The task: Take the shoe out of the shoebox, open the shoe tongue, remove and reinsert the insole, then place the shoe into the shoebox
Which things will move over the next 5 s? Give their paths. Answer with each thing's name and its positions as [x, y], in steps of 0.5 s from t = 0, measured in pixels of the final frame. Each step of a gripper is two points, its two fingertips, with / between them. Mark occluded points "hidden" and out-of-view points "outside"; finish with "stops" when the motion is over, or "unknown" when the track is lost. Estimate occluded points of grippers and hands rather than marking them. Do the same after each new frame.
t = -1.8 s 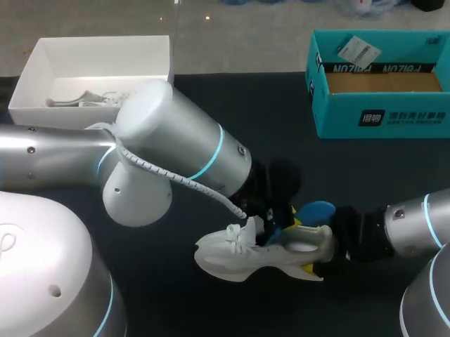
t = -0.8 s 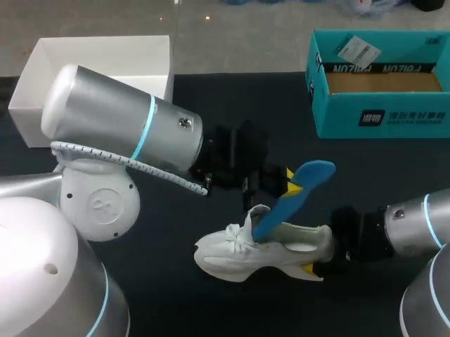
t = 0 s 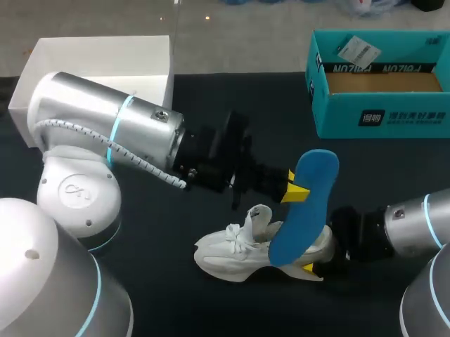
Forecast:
blue and black insole: [304, 209] [288, 199] [286, 201] [284, 202] [276, 202] [265, 201] [262, 190] [278, 173] [275, 172] [271, 174] [270, 174]
robot's left gripper: [306, 192]/[306, 194] [280, 178]/[279, 181] [272, 169]/[271, 171] [274, 173]/[273, 175] [259, 174]/[258, 176] [249, 177]/[248, 179] [251, 159]/[249, 160] [275, 136]/[273, 137] [266, 139]/[265, 140] [263, 141]/[262, 143] [262, 142]/[261, 143]

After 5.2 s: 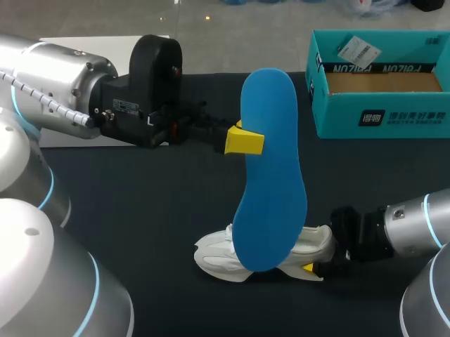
robot's right gripper: [305, 269]/[310, 242] [309, 271]/[315, 238] [318, 258]/[321, 222] [328, 240]/[332, 205] [325, 232]/[333, 200] [328, 232]/[335, 200] [327, 242]/[330, 207] [318, 249]/[321, 213] stops

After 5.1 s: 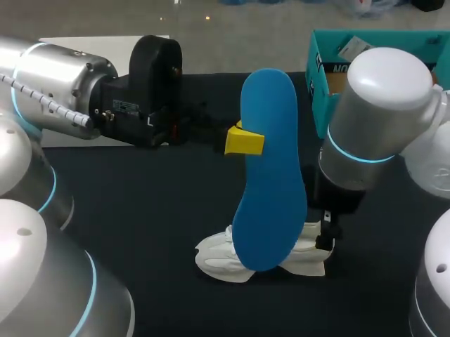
white sneaker: [264, 250] [264, 250] [264, 250] [264, 250] [264, 250] [264, 250] [264, 250] [265, 252] [266, 254] [255, 234] [252, 229]
robot's right gripper: [321, 248]/[323, 211] [320, 247]/[322, 211] [320, 248]/[322, 211] [319, 248]/[321, 211] [302, 244]/[301, 208] [290, 236]/[289, 213] [280, 240]/[279, 220] [275, 242]/[275, 240] [277, 242]/[277, 240] [264, 225]/[265, 224] [259, 224]/[260, 223]

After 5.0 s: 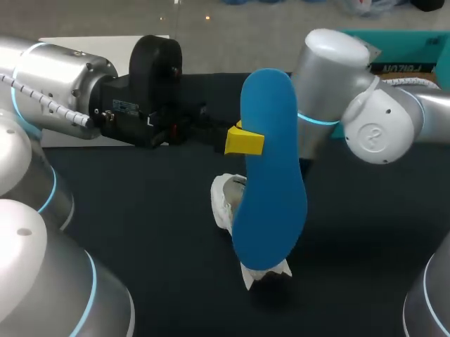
blue and black insole: [270, 174] [270, 174] [270, 174] [270, 174] [270, 174] [270, 174] [270, 174] [270, 174] [270, 174] [264, 169] [254, 159]
robot's left gripper: [262, 142]/[261, 144] [262, 142]/[261, 144] [262, 142]/[261, 144] [262, 142]/[261, 144] [262, 142]/[261, 144] [262, 142]/[261, 144] [262, 142]/[261, 144] [262, 142]/[261, 144] [262, 142]/[261, 144] [262, 142]/[261, 144] [251, 146]/[250, 148]
robot's right gripper: [259, 224]/[260, 223] [262, 222]/[264, 221] [262, 219]/[264, 219] [263, 221]/[264, 221] [252, 214]/[269, 219] [269, 185]/[294, 207] [277, 175]/[300, 198] [305, 146]/[315, 175] [322, 136]/[324, 166] stops

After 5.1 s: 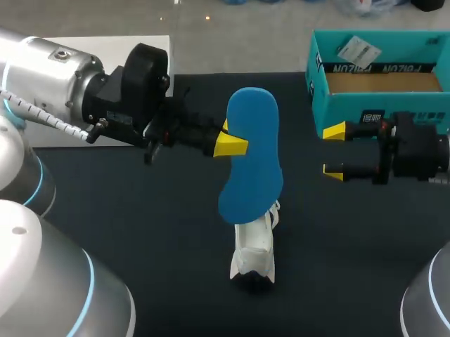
blue and black insole: [252, 157] [245, 154] [239, 152] [241, 146] [245, 140] [255, 135] [274, 142] [279, 152] [285, 149] [290, 146] [290, 159]
robot's left gripper: [246, 143]/[245, 146] [232, 136]/[231, 139] [229, 145]/[229, 148] [234, 142]/[233, 145] [234, 143]/[233, 146] [249, 146]/[248, 147] [269, 155]/[268, 157] [272, 165]/[271, 166] [274, 170]/[273, 171] [282, 164]/[281, 165] [281, 154]/[273, 165]
robot's right gripper: [323, 137]/[324, 168] [323, 137]/[324, 168] [323, 137]/[324, 168] [323, 137]/[324, 168] [323, 137]/[324, 167] [322, 138]/[324, 168] [319, 116]/[320, 147] [304, 119]/[306, 135] [300, 120]/[301, 126] [300, 125]/[300, 128] [299, 130]/[299, 132]

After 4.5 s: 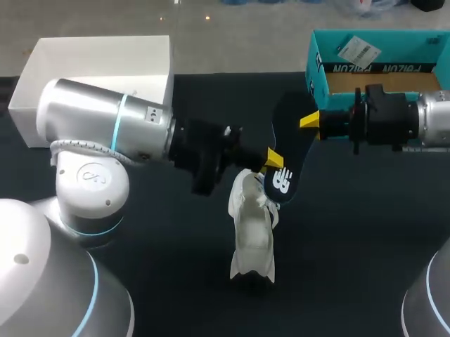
blue and black insole: [290, 146] [290, 159] [288, 172] [278, 175] [268, 177] [257, 181] [252, 176] [253, 171] [255, 171] [263, 168] [264, 168]
robot's left gripper: [282, 164]/[281, 165] [281, 154]/[273, 165] [257, 130]/[230, 158] [260, 118]/[223, 136] [263, 112]/[224, 134] [250, 124]/[207, 134] [266, 115]/[222, 115] [275, 112]/[229, 113] [278, 118]/[234, 119] [277, 131]/[233, 129] [281, 133]/[236, 131]
robot's right gripper: [300, 125]/[300, 128] [299, 130]/[299, 132] [295, 148]/[295, 149] [282, 152]/[282, 154] [273, 156]/[274, 157] [262, 159]/[263, 161] [257, 155]/[258, 156] [263, 149]/[264, 151] [264, 149]/[265, 151] [271, 147]/[272, 149] [272, 148]/[272, 149]

